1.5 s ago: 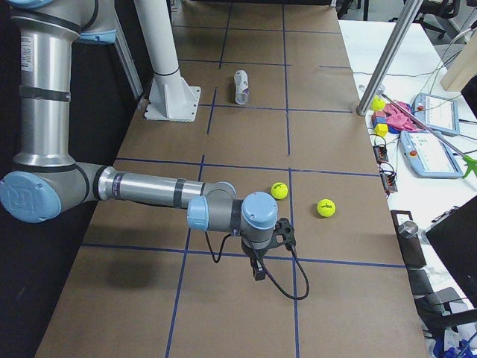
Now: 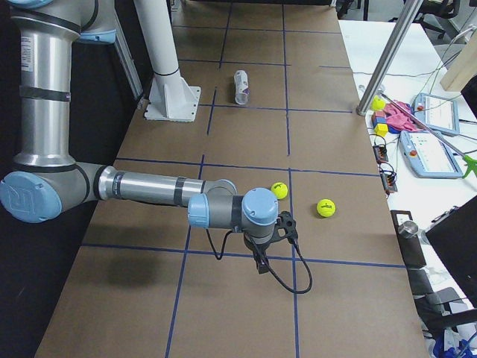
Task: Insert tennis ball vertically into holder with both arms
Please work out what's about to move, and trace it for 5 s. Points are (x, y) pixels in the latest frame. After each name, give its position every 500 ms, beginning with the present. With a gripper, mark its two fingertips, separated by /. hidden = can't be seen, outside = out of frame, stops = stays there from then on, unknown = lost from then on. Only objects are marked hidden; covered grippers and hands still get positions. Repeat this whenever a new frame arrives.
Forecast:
robot's left gripper: outside (289, 6)/(279, 11) (285, 35)/(271, 39) (272, 55)/(256, 60) (261, 72)/(245, 76) (254, 81)/(238, 84) (251, 85)/(235, 88) (250, 90)/(235, 93) (250, 94)/(234, 97) stops

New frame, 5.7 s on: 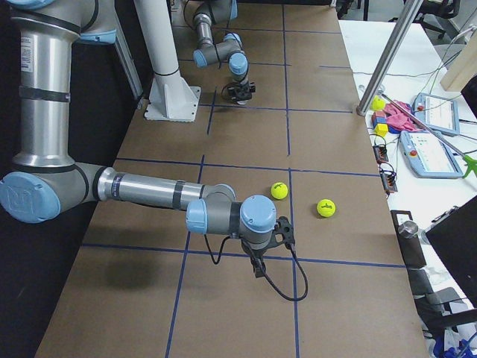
clear tennis ball can: (241, 87) (246, 80) (251, 72) (253, 71) (254, 74) (260, 79) (263, 82) (266, 85) (269, 88) stops
robot's left gripper: (248, 96)/(237, 98) (252, 88)/(240, 90) (259, 76)/(246, 79) (263, 75)/(249, 78) (264, 69)/(249, 72) (268, 71)/(253, 74) (274, 74)/(261, 79) (277, 80)/(264, 85) stops

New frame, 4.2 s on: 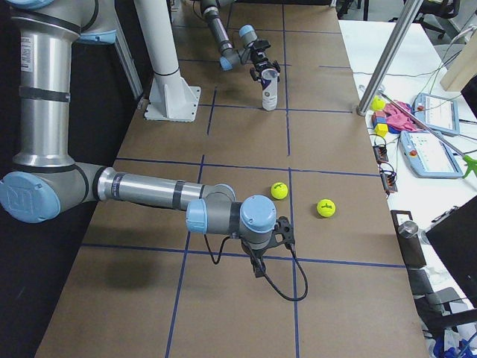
yellow tennis ball: (279, 191) (279, 191) (279, 191) (279, 191) (279, 191) (279, 191) (279, 191) (279, 191) (281, 176) (284, 153) (280, 120)
robot's right gripper: (250, 243)/(257, 269) (250, 243)/(257, 269) (250, 242)/(257, 269) (260, 229)/(268, 254) (278, 195)/(286, 217) (281, 178)/(288, 196) (277, 178)/(285, 194) (275, 182)/(283, 197) (278, 182)/(284, 193) (284, 154)/(289, 166) (280, 113)/(282, 125)

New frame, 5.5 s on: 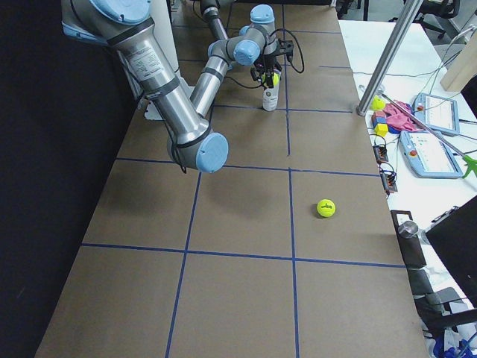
yellow tennis ball: (271, 79) (272, 72) (274, 65) (274, 60) hidden hidden hidden hidden hidden hidden hidden
robot's right gripper: (272, 78)/(272, 88) (275, 64)/(274, 73) (276, 59)/(274, 68) (274, 58)/(273, 69) (274, 58)/(272, 70) (276, 64)/(277, 76) (289, 91)/(293, 103) (304, 126)/(313, 139) (319, 163)/(331, 178) (320, 192)/(334, 206) (319, 203)/(334, 217)

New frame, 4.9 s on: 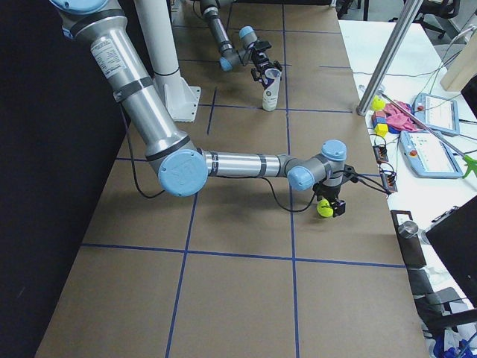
yellow tennis ball: (326, 208) (326, 209) (323, 190) (319, 162) (314, 134) (305, 111) (292, 89) (277, 69) (272, 70) (271, 83) (271, 92)
robot's right gripper: (320, 202)/(334, 216) (318, 204)/(333, 218) (321, 204)/(332, 214) (327, 178)/(336, 188) (314, 135)/(318, 146) (295, 96)/(296, 107) (281, 67)/(278, 77) (272, 60)/(269, 69) (270, 57)/(266, 69) (270, 57)/(266, 70) (277, 65)/(276, 78)

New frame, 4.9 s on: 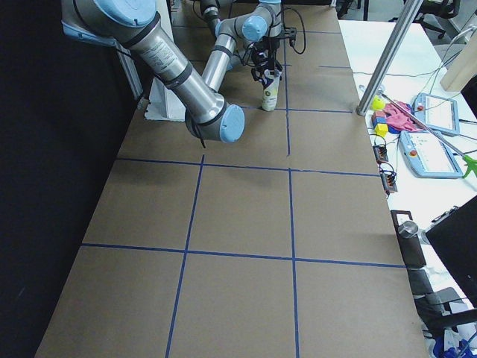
robot's left gripper: (281, 81)/(266, 86) (283, 78)/(268, 83) (287, 67)/(272, 72) (298, 57)/(284, 63) (309, 55)/(297, 62) (319, 34)/(308, 43) (324, 15)/(311, 24) (313, 1)/(304, 10) outside/(287, 4) outside/(276, 0) outside
robot's right gripper: (273, 62)/(272, 74) (283, 78)/(285, 91) (286, 101)/(291, 114) (292, 120)/(299, 134) (296, 143)/(305, 158) (294, 163)/(306, 179) (288, 186)/(302, 206) (280, 207)/(295, 228) (264, 229)/(275, 253) (257, 235)/(266, 261) (256, 235)/(264, 261)

